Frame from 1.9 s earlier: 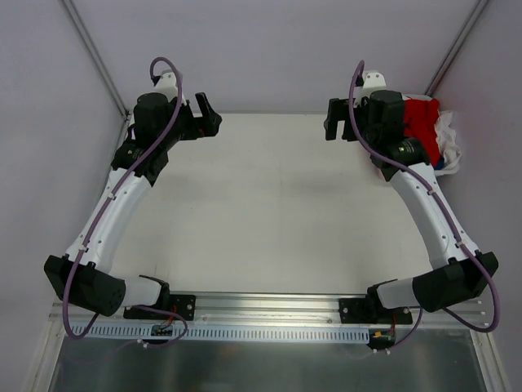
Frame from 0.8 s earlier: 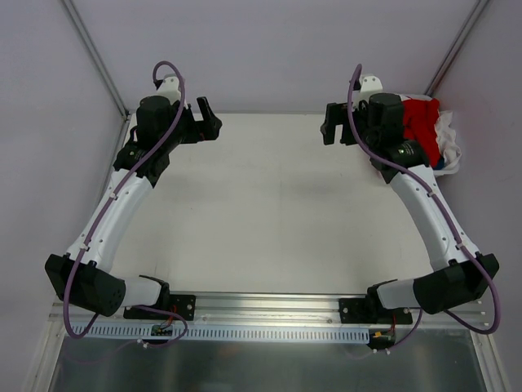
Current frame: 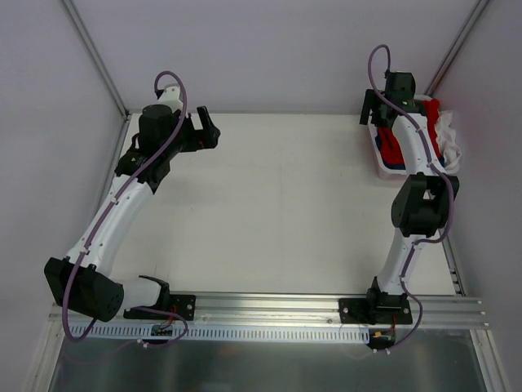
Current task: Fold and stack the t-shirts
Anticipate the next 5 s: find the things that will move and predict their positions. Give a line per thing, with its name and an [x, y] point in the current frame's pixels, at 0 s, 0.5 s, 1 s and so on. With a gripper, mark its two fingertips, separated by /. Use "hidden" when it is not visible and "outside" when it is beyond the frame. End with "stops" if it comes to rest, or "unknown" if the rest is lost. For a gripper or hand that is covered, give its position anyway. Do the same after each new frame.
red t-shirt: [410, 133] [410, 133] [410, 133] [410, 133] [409, 132] [393, 123] [372, 149] [362, 204] [314, 215] [292, 208] [293, 205]
robot's left gripper: [190, 133]/[219, 130] [188, 139]/[217, 136] [184, 138]/[214, 136] [184, 140]/[213, 138] [184, 141]/[213, 139] [184, 142]/[214, 140] [185, 146]/[214, 144] [182, 147]/[212, 144] [182, 148]/[212, 144] [182, 151]/[211, 147] [184, 163]/[213, 159]
robot's right gripper: [366, 121]/[392, 124] [385, 125]/[398, 128] [386, 134]/[398, 137] [390, 137]/[394, 138] [391, 137]/[391, 137] [386, 96]/[386, 96] [412, 90]/[412, 90] [409, 114]/[409, 114] [302, 101]/[302, 101] [255, 134]/[255, 134] [304, 107]/[304, 107]

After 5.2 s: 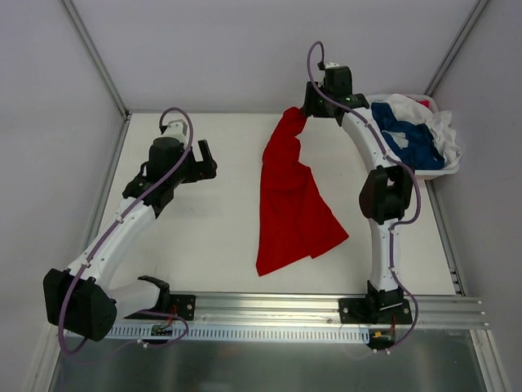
red t-shirt: [294, 204] [294, 205] [294, 206] [294, 206] [288, 204] [268, 197] [251, 188] [230, 179] [223, 175] stops
robot's left gripper: [187, 167]/[215, 164] [227, 200]/[254, 204] [239, 234]/[265, 238] [254, 254]/[272, 257] [258, 253]/[258, 253] [214, 223]/[214, 222] [189, 182]/[189, 182] [168, 167]/[168, 167] [171, 156]/[171, 156] stops
robot's right gripper: [304, 112]/[315, 112] [302, 123]/[321, 124] [311, 110]/[330, 113] [311, 109]/[330, 112] [310, 109]/[329, 111] [312, 114]/[330, 117] [312, 123]/[331, 125] [302, 143]/[321, 143] [277, 161]/[295, 156] [264, 135]/[281, 129] [268, 152]/[279, 149]

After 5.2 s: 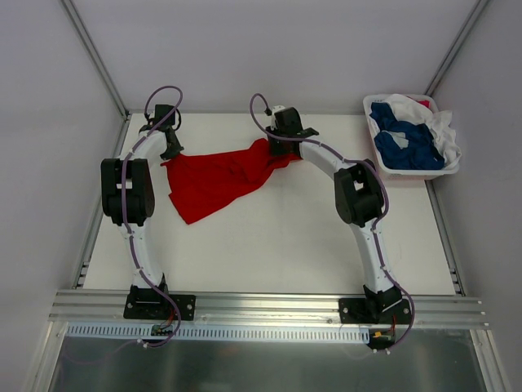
red t-shirt: [223, 175] [229, 173] [240, 170] [252, 171] [265, 176] [272, 189] [256, 194] stops
robot's left gripper: [172, 156]/[172, 156] [172, 156]/[172, 156] [172, 156]/[172, 156] [174, 158]/[174, 157] [173, 158]/[173, 158] [173, 158]/[173, 157] [160, 163]/[182, 154] [190, 172]/[213, 165] [207, 202]/[227, 197] [210, 224]/[230, 218] [226, 227]/[243, 223]
robot's right gripper: [271, 152]/[274, 151] [288, 152]/[289, 152] [310, 148]/[310, 148] [330, 154]/[330, 153] [351, 159]/[352, 159] [348, 172]/[350, 171] [338, 172]/[353, 171] [318, 159]/[334, 158] [312, 143]/[327, 142] [314, 136]/[328, 136] [312, 134]/[326, 133]

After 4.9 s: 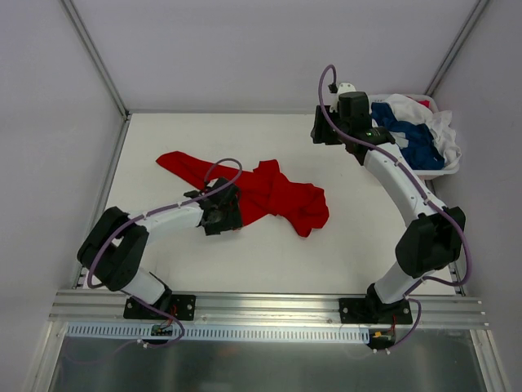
red t-shirt: [256, 194] [255, 198] [254, 201] stops
robot's left gripper: [220, 231]/[238, 226] [238, 222]/[241, 221] [231, 240]/[232, 240] [223, 251]/[223, 251] stops
robot's right gripper: [313, 134]/[327, 133] [312, 134]/[326, 133] [306, 138]/[319, 137] [289, 157]/[301, 157] [266, 176]/[276, 175] [263, 170]/[272, 170] [262, 168]/[271, 167] [268, 174]/[273, 174] [267, 174]/[274, 174] [264, 175]/[270, 175] [266, 177]/[266, 177]

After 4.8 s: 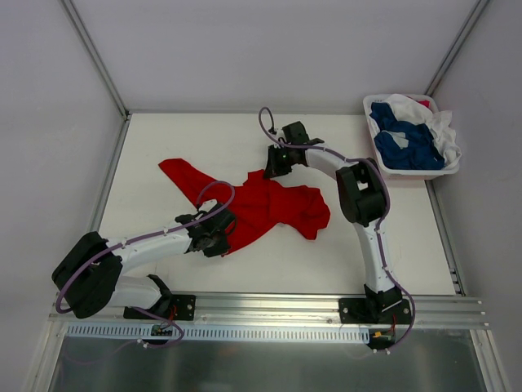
red t-shirt: [251, 204] [250, 202] [254, 196] [258, 194] [263, 195] stops
robot's left gripper: [224, 251]/[224, 251] [222, 256]/[223, 256] [218, 264]/[219, 263] [210, 273]/[211, 272] [206, 276]/[206, 276] [194, 279]/[219, 270] [197, 258]/[226, 250] [192, 227]/[219, 218] [200, 187]/[225, 180] [193, 175]/[215, 167] [200, 162]/[220, 156]
robot's right gripper: [265, 177]/[265, 177] [279, 163]/[279, 163] [307, 147]/[307, 147] [327, 139]/[327, 139] [335, 135]/[335, 135] [325, 141]/[338, 144] [316, 141]/[330, 143] [308, 130]/[324, 130] [288, 159]/[305, 155] [296, 160]/[313, 155] [296, 167]/[314, 161]

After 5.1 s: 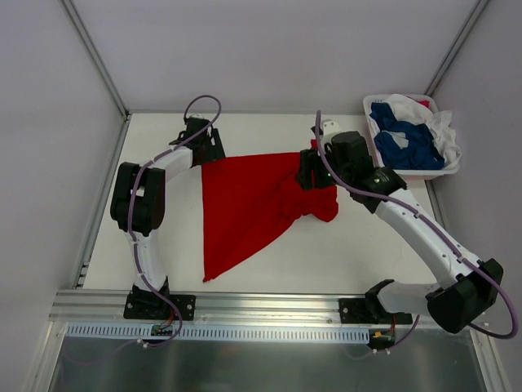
robot's right gripper: [297, 177]/[314, 171] [288, 201]/[303, 197] [270, 181]/[285, 177] [277, 188]/[290, 183] [281, 189]/[294, 183] [275, 184]/[287, 179] [277, 186]/[288, 181] [283, 189]/[288, 186] [285, 188]/[286, 187] [291, 174]/[291, 174] [322, 174]/[322, 174]

